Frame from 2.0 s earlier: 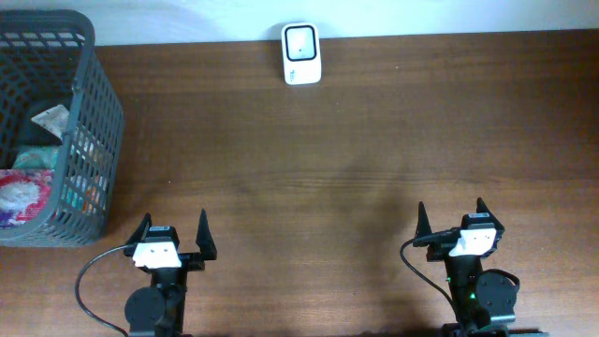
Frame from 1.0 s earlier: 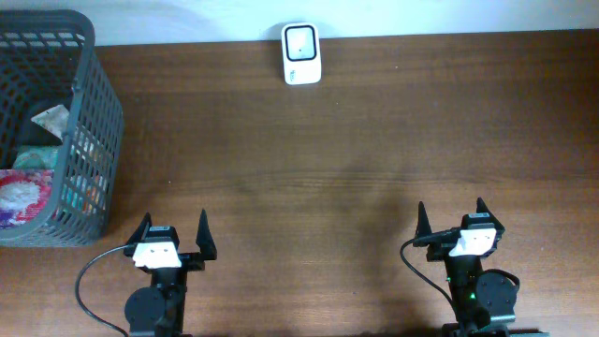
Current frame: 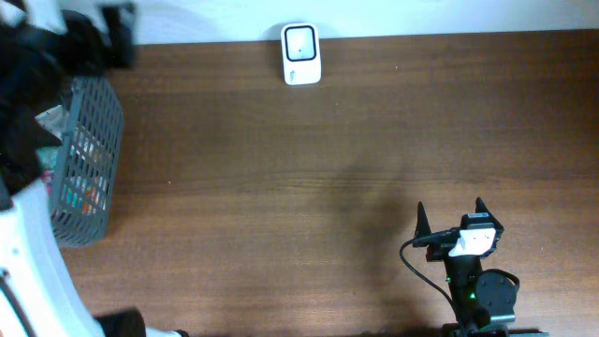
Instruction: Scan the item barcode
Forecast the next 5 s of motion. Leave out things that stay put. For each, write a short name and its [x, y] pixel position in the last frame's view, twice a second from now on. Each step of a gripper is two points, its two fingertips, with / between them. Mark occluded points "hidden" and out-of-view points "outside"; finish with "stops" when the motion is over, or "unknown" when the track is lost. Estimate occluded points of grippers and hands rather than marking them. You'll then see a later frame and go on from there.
red and purple square pack: [24, 197] [24, 197] [23, 194] [89, 184] [200, 171] [311, 158] [357, 152] [359, 151] stops
robot's left gripper: [64, 8]/[136, 7] outside/[13, 87] [17, 181]/[40, 160] [36, 181]/[36, 181] [42, 21]/[42, 21] [339, 109]/[339, 109] [303, 84]/[346, 86] outside/[16, 71] [29, 152]/[29, 152] [40, 206]/[40, 206] [49, 219]/[49, 219]

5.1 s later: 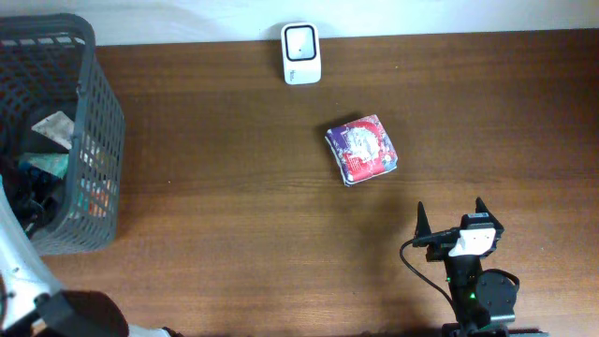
grey plastic basket: [55, 135] [58, 144] [60, 150] stops
red and purple square pack: [361, 150] [361, 150] [361, 150] [361, 150] [361, 150] [362, 150] [363, 150] [366, 150] [373, 150] stops
soft teal packet: [45, 166] [51, 174] [55, 180] [56, 181] [65, 182] [165, 172] [266, 163] [328, 157] stops
small teal tissue pack: [76, 199] [81, 209] [84, 214] stops
small orange tissue pack: [97, 199] [103, 206] [106, 211] stops
white tube with gold cap: [70, 139] [74, 147] [77, 152] stops
robot's left gripper: [51, 224]/[51, 224] [35, 254]/[35, 254] outside/[20, 108] [21, 189]/[46, 150] [52, 190]/[62, 173] outside [308, 124]/[309, 124] [335, 163]/[337, 163] [289, 102]/[328, 102] [13, 56]/[76, 23] [3, 171]/[44, 135]

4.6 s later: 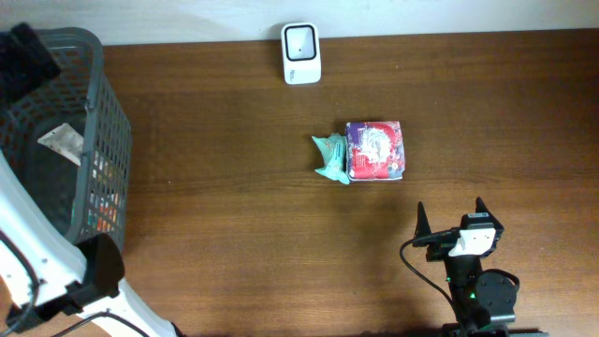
small teal tissue pack: [84, 214] [84, 214] [84, 214] [84, 214] [80, 213] [85, 136] [182, 98] [295, 138] [309, 155] stops
robot's left gripper: outside/[48, 53] [25, 186]/[65, 155] [73, 218]/[94, 203] [59, 217]/[89, 195] [89, 224]/[89, 224] outside [221, 90]/[221, 90] [304, 144]/[304, 144] [288, 134]/[318, 132] [51, 52]/[97, 34] [10, 171]/[37, 146]

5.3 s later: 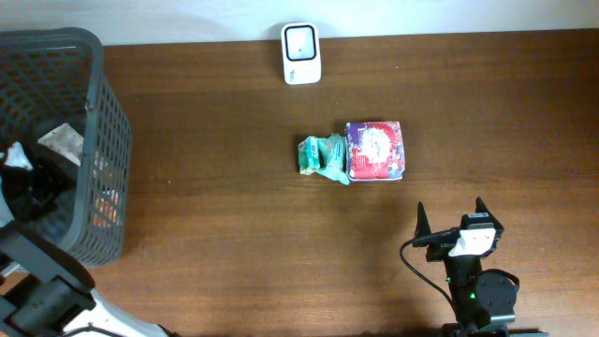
grey plastic basket: [60, 150] [60, 150] [60, 150] [60, 150] [60, 150] [60, 150] [60, 150] [60, 150] [60, 149] [57, 140] [54, 131]
small orange tissue pack: [106, 211] [102, 209] [98, 206] [135, 152] [193, 115] [265, 152] [283, 163] stops
white tube with gold cap: [77, 152] [77, 152] [77, 152] hidden hidden [77, 152] [77, 152] [77, 152] [76, 151] [73, 144] [69, 137]
robot's left gripper: [57, 206]/[76, 187] [89, 222]/[105, 206] [101, 214]/[101, 214] outside [224, 107]/[224, 107] [267, 152]/[267, 152] [262, 130]/[296, 127] [30, 91]/[76, 51] [19, 146]/[53, 109] [37, 161]/[57, 140] [37, 190]/[37, 190]

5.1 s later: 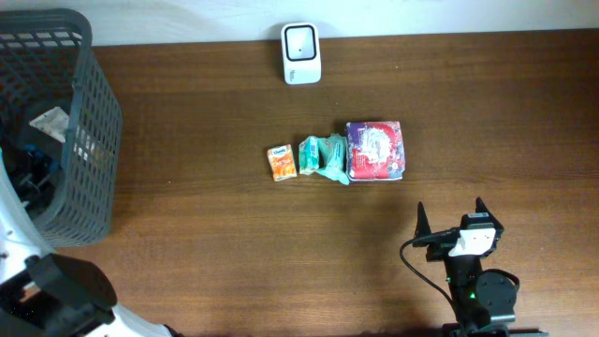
grey plastic basket: [53, 128] [57, 140] [60, 150] [62, 157] stops
white tube with gold cap: [68, 135] [73, 145] [77, 153] [80, 159] [80, 159] [80, 163] [76, 120] [92, 95] [189, 142] [246, 169] [250, 168]
robot's left gripper: [47, 206]/[47, 206] [41, 241]/[41, 241] [45, 248]/[45, 248] [7, 233]/[7, 233] [42, 171]/[71, 134] [90, 181]/[99, 171] [21, 150]/[25, 145] [182, 113]/[188, 111] [238, 173]/[250, 172] [214, 154]/[237, 149] [247, 167]/[255, 166]

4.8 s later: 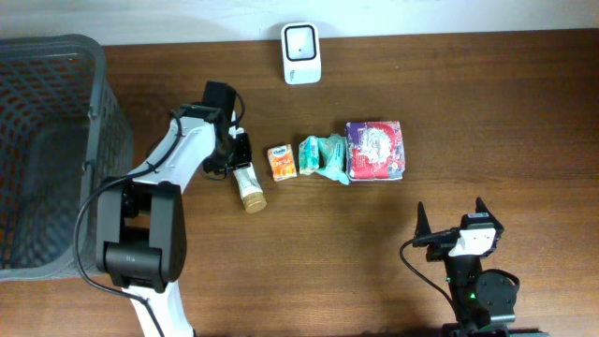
red and purple square pack: [375, 151] [375, 151] [375, 151] [375, 151] [375, 151] [375, 151] [375, 151] [376, 155] [412, 164] [377, 165] [377, 165]
white tube with gold cap: [245, 169] [258, 167] stops
robot's left gripper: [231, 169]/[245, 165] [253, 163]/[261, 162] [192, 106]/[247, 101] [55, 137]/[118, 109] stops
robot's right gripper: [423, 204]/[473, 200] [423, 204]/[473, 200] [423, 204]/[473, 200] [423, 204]/[473, 200] [397, 249]/[457, 206] [382, 128]/[418, 104] [394, 138]/[416, 145] [392, 164]/[392, 164] [407, 155]/[422, 153] [380, 132]/[421, 133] [347, 167]/[371, 161]

